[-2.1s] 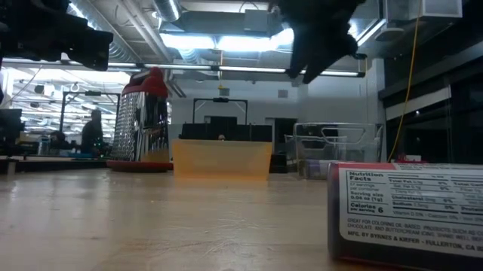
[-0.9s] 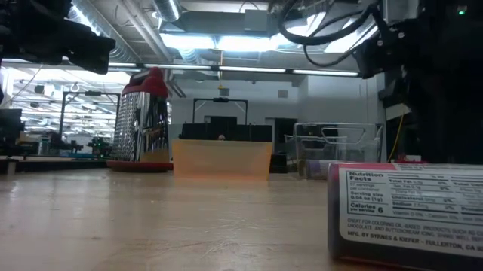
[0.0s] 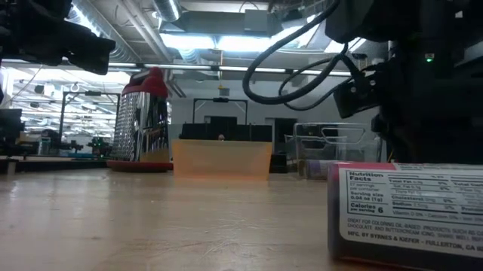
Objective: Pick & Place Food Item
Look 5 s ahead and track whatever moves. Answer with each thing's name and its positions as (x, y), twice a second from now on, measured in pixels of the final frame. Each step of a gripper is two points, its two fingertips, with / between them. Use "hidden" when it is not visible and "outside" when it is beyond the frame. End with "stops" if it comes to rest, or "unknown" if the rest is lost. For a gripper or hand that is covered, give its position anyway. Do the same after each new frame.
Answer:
yellow food coloring bottle: hidden (350, 139) (278, 65) (295, 92) (291, 114) hidden hidden hidden hidden hidden hidden
robot's left gripper: (113, 46)/(91, 36) (114, 44)/(91, 34) (114, 44)/(91, 34) (111, 44)/(87, 33) (110, 49)/(86, 38) (110, 49)/(86, 38) (112, 50)/(89, 40) (113, 51)/(90, 40) (114, 51)/(92, 41) (114, 53)/(92, 43) (122, 61)/(104, 52)
robot's right gripper: (423, 198)/(410, 190) (320, 137)/(321, 138) (255, 51)/(259, 51) (288, 85)/(293, 84) (289, 89)/(302, 86) (284, 83)/(296, 82) (225, 110)/(239, 113) (218, 119)/(232, 124) (207, 122)/(221, 128) (205, 141)/(219, 146) (197, 130)/(212, 137)

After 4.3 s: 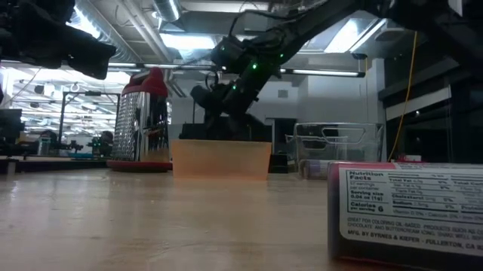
orange plastic tub: (221, 160) (221, 160) (221, 160) (221, 160) (221, 160) (221, 160) (221, 160) (221, 160) (229, 160) (237, 160) (239, 160)
robot's left gripper: (114, 52)/(92, 41) (114, 55)/(92, 44) (137, 64)/(127, 59) (186, 74)/(182, 72) (195, 102)/(191, 107) (203, 123)/(194, 129) (204, 135)/(194, 142) (210, 139)/(199, 145) (216, 157)/(204, 162) (215, 164)/(205, 168) (233, 144)/(229, 146)
robot's right gripper: (203, 134)/(217, 140) (202, 139)/(217, 144) (190, 67)/(204, 75) outside outside outside outside outside outside stops

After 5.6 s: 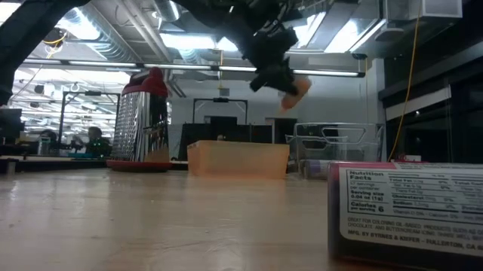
yellow food coloring bottle: (295, 94) (311, 103) (328, 116) (321, 169) stops
pink food coloring bottle: (424, 215) (424, 215) (424, 215) (424, 215) (424, 215) (424, 215) (424, 215) (424, 215) (427, 194) (430, 167) (429, 56)
robot's left gripper: (297, 91)/(296, 94) (322, 102)/(321, 105) (325, 95)/(325, 103) (322, 96)/(321, 105) (307, 84)/(304, 87) (313, 58)/(308, 50) outside (402, 78)/(462, 15) (381, 213)/(430, 227) (374, 202)/(395, 214) (389, 75)/(403, 68)

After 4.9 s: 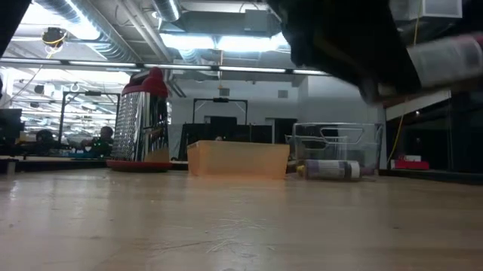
pink food coloring bottle: (433, 67) (412, 11) (415, 12) (417, 12) (407, 23) (357, 68) (327, 89) (321, 102) (318, 117) (316, 131) (317, 140)
robot's left gripper: (395, 95)/(412, 90) (378, 33)/(389, 23) (384, 33)/(394, 22) (387, 31)/(396, 20) (375, 47)/(384, 41) (344, 76)/(351, 74) (311, 98)/(316, 98) (305, 118)/(309, 118) (303, 124)/(307, 124) (302, 139)/(306, 139) (306, 137)/(312, 138)
robot's right gripper: outside outside outside outside outside outside outside outside/(411, 9) (419, 41)/(396, 53) (421, 48)/(397, 60) (419, 47)/(396, 59)

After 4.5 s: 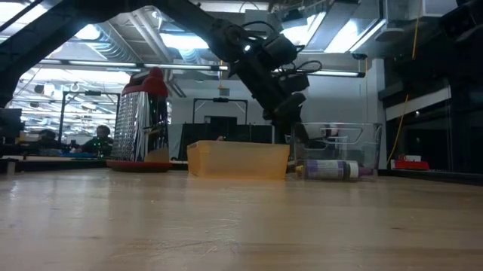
pink food coloring bottle: (316, 131) (317, 140) (318, 149) (319, 158) stops
robot's left gripper: (302, 139)/(306, 139) (306, 137)/(312, 138) (319, 109)/(329, 104) (309, 44)/(317, 32) outside outside outside outside (80, 23)/outside outside outside
robot's right gripper: (421, 48)/(397, 60) (419, 47)/(396, 59) (419, 48)/(396, 60) (418, 45)/(395, 58) (420, 43)/(396, 57) (425, 31)/(399, 46) (424, 32)/(399, 47) (424, 36)/(399, 52) (420, 41)/(396, 55) (420, 41)/(396, 54) (422, 40)/(397, 51)

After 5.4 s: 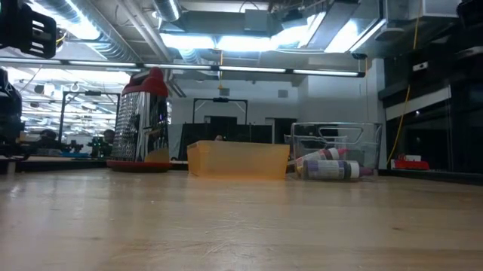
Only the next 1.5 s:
robot's right gripper: (470, 21)/(426, 40) outside/(441, 31) outside/(438, 32) outside/(438, 32)

